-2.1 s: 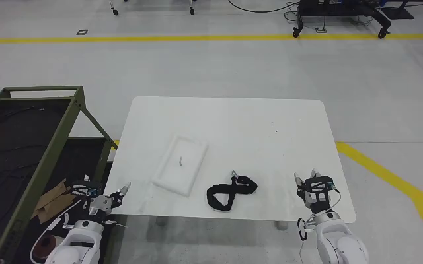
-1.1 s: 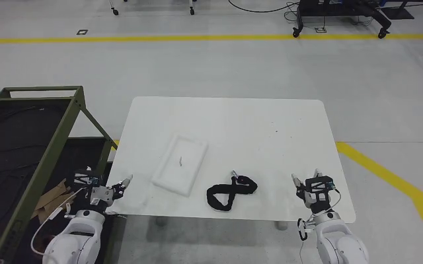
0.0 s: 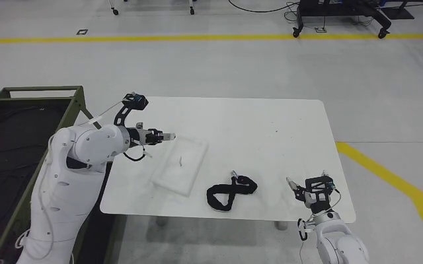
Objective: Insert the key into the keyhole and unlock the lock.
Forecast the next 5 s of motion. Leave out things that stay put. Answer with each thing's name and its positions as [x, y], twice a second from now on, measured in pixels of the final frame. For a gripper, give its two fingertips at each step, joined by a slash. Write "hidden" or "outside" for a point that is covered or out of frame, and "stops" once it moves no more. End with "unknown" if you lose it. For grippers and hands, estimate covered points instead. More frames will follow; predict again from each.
robot's left gripper: [144, 131]/[176, 138] [161, 140]/[189, 142] [169, 158]/[198, 159] [173, 159]/[190, 161] [172, 160]/[193, 163] [168, 158]/[196, 162] [168, 157]/[196, 161] [168, 152]/[194, 157] [170, 155]/[188, 159] [175, 158]/[182, 160] [177, 157]/[177, 157]

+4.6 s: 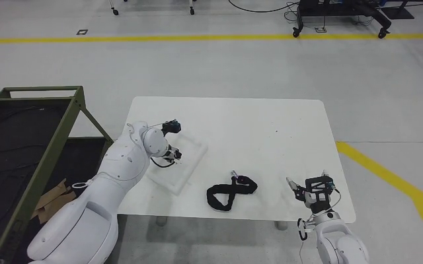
small silver key: [177, 161] [177, 155] [179, 149] [175, 151] [168, 150] stops
robot's left gripper: [176, 159]/[181, 160] [177, 155]/[177, 155] [178, 145]/[178, 145] [173, 148]/[173, 148] [160, 148]/[160, 148] stops
robot's right gripper: [283, 180]/[322, 173] [283, 180]/[322, 173] [283, 180]/[322, 173] [283, 180]/[322, 173] [283, 180]/[322, 173] [283, 180]/[322, 173] [241, 198]/[271, 174] [227, 198]/[257, 175] [223, 181]/[248, 157] [225, 187]/[250, 167] [227, 194]/[252, 185]

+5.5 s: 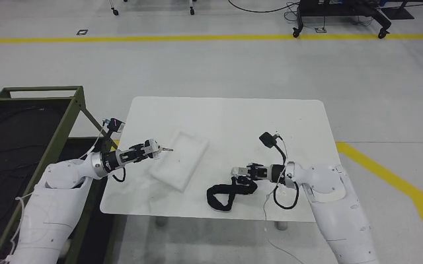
robot's right gripper: [231, 172]/[246, 172] [239, 179]/[236, 184] [244, 154]/[235, 180] [238, 136]/[233, 183] [236, 141]/[231, 188] [238, 143]/[231, 188] [256, 150]/[247, 192] [244, 157]/[235, 199] [244, 165]/[230, 201] [249, 159]/[236, 192] [250, 167]/[241, 188]

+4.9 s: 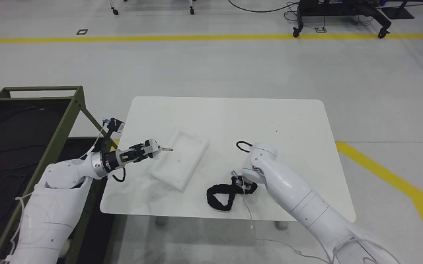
black chain lock with silver cylinder: [231, 191] [232, 191] [233, 189] [241, 173] [255, 157] [255, 152] [252, 166] [239, 179] [230, 190] [234, 185] [234, 189]
robot's right gripper: [250, 167]/[240, 189] [250, 170]/[241, 189] [245, 179]/[245, 180] [246, 147]/[245, 147] [257, 146]/[257, 147] [257, 137]/[257, 137] [241, 163]/[241, 162] [242, 163]/[241, 163] [218, 188]/[218, 187] [226, 170]/[226, 170] [228, 169]/[227, 169]

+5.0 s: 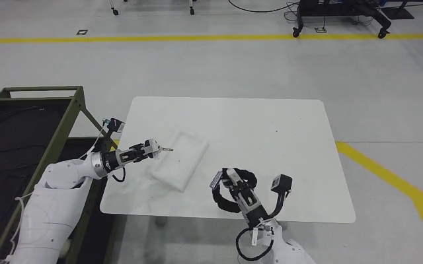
small silver key: [167, 149] [167, 149] [167, 149] [167, 149] [167, 149] [167, 150] [194, 156] [211, 169] [211, 169] [217, 173] [223, 177]
black chain lock with silver cylinder: [234, 189] [239, 188] [241, 190] [241, 197] [242, 199] [245, 194] [260, 198] [258, 199] stops
robot's left gripper: [160, 148]/[160, 148] [160, 148]/[160, 148] [160, 148]/[160, 148] [160, 148]/[160, 148] [160, 148]/[160, 148] [160, 148]/[160, 148] [187, 155]/[187, 154] [205, 167]/[205, 167] [205, 167]/[205, 167] [218, 172]/[218, 172] [218, 176]/[218, 176]
robot's right gripper: [228, 169]/[227, 169] [243, 165]/[243, 165] [243, 165]/[243, 165] [236, 180]/[236, 180] [247, 177]/[246, 177] [253, 176]/[252, 176] [266, 183]/[266, 183] [267, 184]/[267, 184] [267, 184]/[267, 184] [269, 185]/[269, 184] [261, 184]/[261, 183]

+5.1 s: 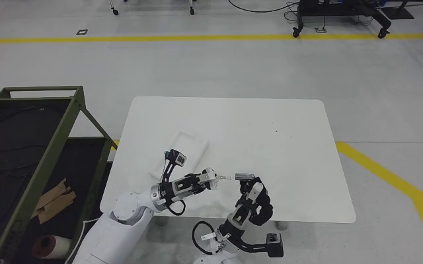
small silver key: [224, 178] [225, 177] [224, 177] [224, 176] [223, 176] [220, 174] [216, 172] [213, 170] [209, 170] [200, 167] [185, 160]
black chain lock with silver cylinder: [255, 199] [252, 199] [251, 198] [251, 197] [250, 197] [248, 196] stops
robot's left gripper: [218, 176]/[218, 176] [218, 176]/[218, 175] [218, 175]/[218, 175] [218, 176]/[218, 176] [218, 176]/[218, 176] [215, 175]/[215, 175] [214, 175]/[214, 175] [204, 171]/[204, 171] [204, 172]/[204, 172] [204, 172]/[204, 172] [181, 163]/[180, 163]
robot's right gripper: [261, 184]/[261, 184] [257, 183]/[257, 183] [256, 183]/[256, 183] [255, 182]/[255, 182] [254, 182]/[254, 182] [251, 181]/[252, 181] [247, 181]/[248, 181] [250, 178]/[250, 178] stops

